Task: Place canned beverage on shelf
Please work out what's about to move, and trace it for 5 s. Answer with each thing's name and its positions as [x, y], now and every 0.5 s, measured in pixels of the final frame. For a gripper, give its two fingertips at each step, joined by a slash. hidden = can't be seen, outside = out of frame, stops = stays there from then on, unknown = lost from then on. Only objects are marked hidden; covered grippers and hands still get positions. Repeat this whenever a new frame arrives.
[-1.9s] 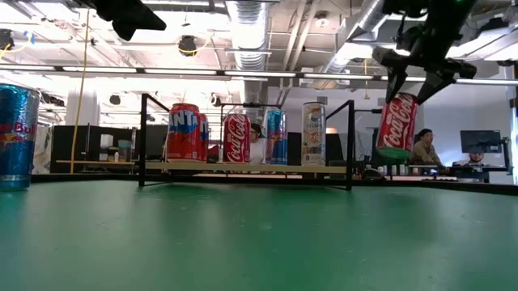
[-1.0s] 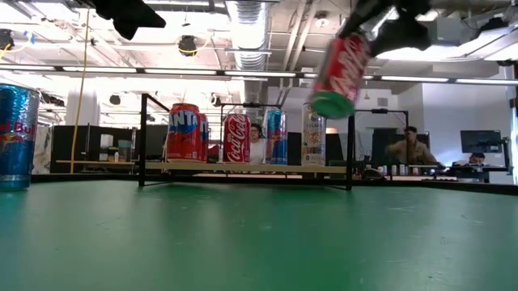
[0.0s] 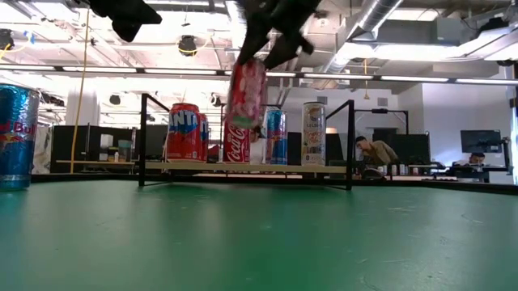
red Coca-Cola can: [247, 94] [240, 110] [233, 125] [230, 133] stops
robot's left gripper: [162, 19]/[162, 19] [163, 21]/[163, 21] [165, 24]/[165, 24] [164, 25]/[164, 25] [164, 25]/[164, 25] [164, 25]/[164, 25] [163, 27]/[163, 27] [162, 27]/[162, 27] [138, 27]/[138, 27] [67, 35]/[57, 27] [57, 72]/[8, 40]
robot's right gripper: [241, 64]/[261, 73] [228, 101]/[249, 104] [224, 103]/[244, 105] [219, 113]/[240, 115] [223, 115]/[243, 116] [222, 115]/[242, 116] [220, 118]/[247, 119] [226, 81]/[251, 87] outside/[260, 19] outside/[258, 2] outside/[256, 13]

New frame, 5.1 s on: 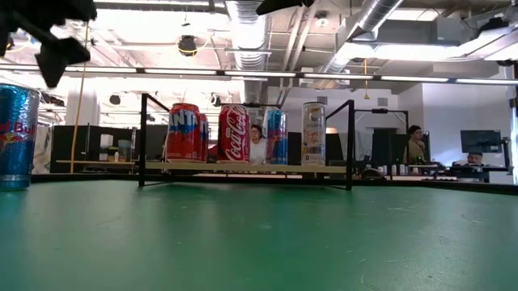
blue Red Bull can: [15, 137] [15, 137] [66, 129] [151, 115] [236, 101] [258, 116] [279, 131] [276, 131] [274, 131] [276, 131] [278, 132]
robot's left gripper: [52, 84]/[1, 53] [45, 110]/outside [31, 113]/[0, 99] [94, 86]/[76, 70] [235, 78]/[227, 66] [287, 97]/[286, 91] [276, 111]/[277, 109] [269, 110]/[268, 107] [272, 110]/[270, 107] [273, 109]/[271, 107] [280, 106]/[280, 104]
robot's right gripper: outside/[257, 16] [244, 2]/[261, 24] [254, 23]/[270, 39] [278, 5]/[290, 25] outside/[365, 7] outside outside/[391, 0] outside/[390, 6] stops

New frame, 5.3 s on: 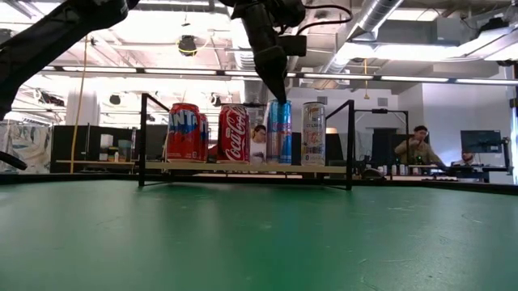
robot's left gripper: [285, 103]/[284, 102] [289, 74]/[291, 73] [229, 19]/[230, 10] [180, 24]/[181, 18] [158, 22]/[158, 20] stops
robot's right gripper: outside/[389, 6] [371, 0]/[385, 12] [313, 26]/[324, 38] [290, 76]/[293, 83] [278, 92]/[278, 93] [280, 105]/[280, 106] [277, 111]/[277, 111] [276, 111]/[276, 111] [278, 112]/[278, 112] [280, 114]/[280, 114] [287, 99]/[287, 99]

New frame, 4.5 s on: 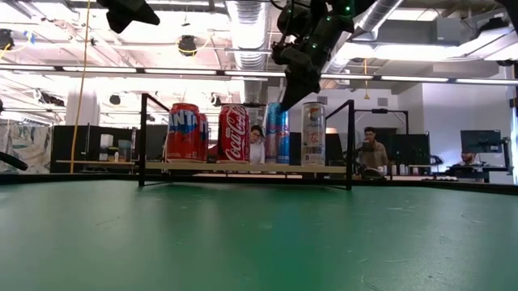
robot's left gripper: [160, 21]/[160, 21] [160, 20]/[160, 20] [158, 13]/[158, 13] [159, 11]/[159, 11] outside outside outside stops
robot's right gripper: [280, 114]/[280, 114] [287, 99]/[287, 99] [359, 13]/[360, 15] outside outside outside outside outside stops

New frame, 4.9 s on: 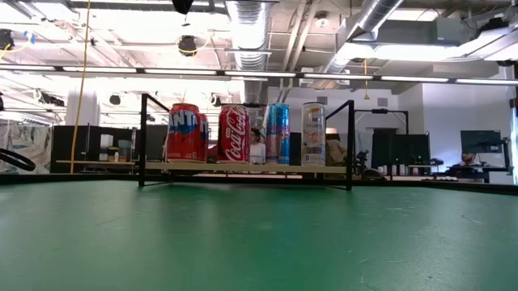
white Celsius can: hidden hidden [447, 78] [386, 116] [363, 134] [352, 144] [349, 144] stops
robot's left gripper: outside outside outside outside outside outside [193, 5]/[193, 5] [196, 11]/[196, 11] [202, 4]/[202, 4] stops
robot's right gripper: outside outside [457, 29]/[462, 54] [362, 96]/[391, 99] [344, 122]/[371, 123] [334, 124]/[361, 128] [337, 117]/[362, 124] [350, 84]/[359, 101] [379, 62]/[367, 85] [380, 52]/[359, 71] [360, 76]/[329, 77]

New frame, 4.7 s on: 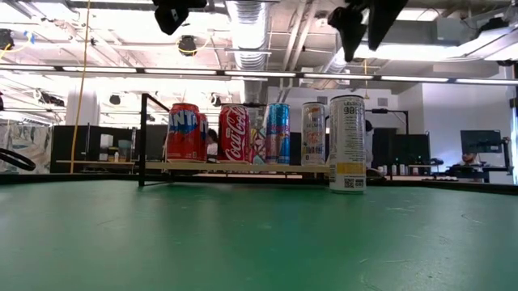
white Celsius can: [347, 145] [347, 145] [347, 145] [347, 145] [347, 145] [350, 145] [343, 144] [328, 143] stops
robot's left gripper: [206, 2]/[206, 2] [204, 4]/[204, 4] [202, 7]/[202, 7] [202, 7]/[202, 7] [202, 7]/[202, 7] [202, 7]/[202, 7] [202, 6]/[202, 6] [198, 4]/[198, 4] [193, 9]/[193, 9] stops
robot's right gripper: [371, 58]/[349, 68] [362, 79]/[328, 82] [360, 81]/[329, 90] [357, 98]/[328, 106] [360, 114]/[332, 121] [356, 115]/[344, 121] [336, 115]/[352, 120] [313, 113]/[341, 120] [308, 112]/[342, 121] [294, 71]/[318, 90] [337, 68]/[305, 76]

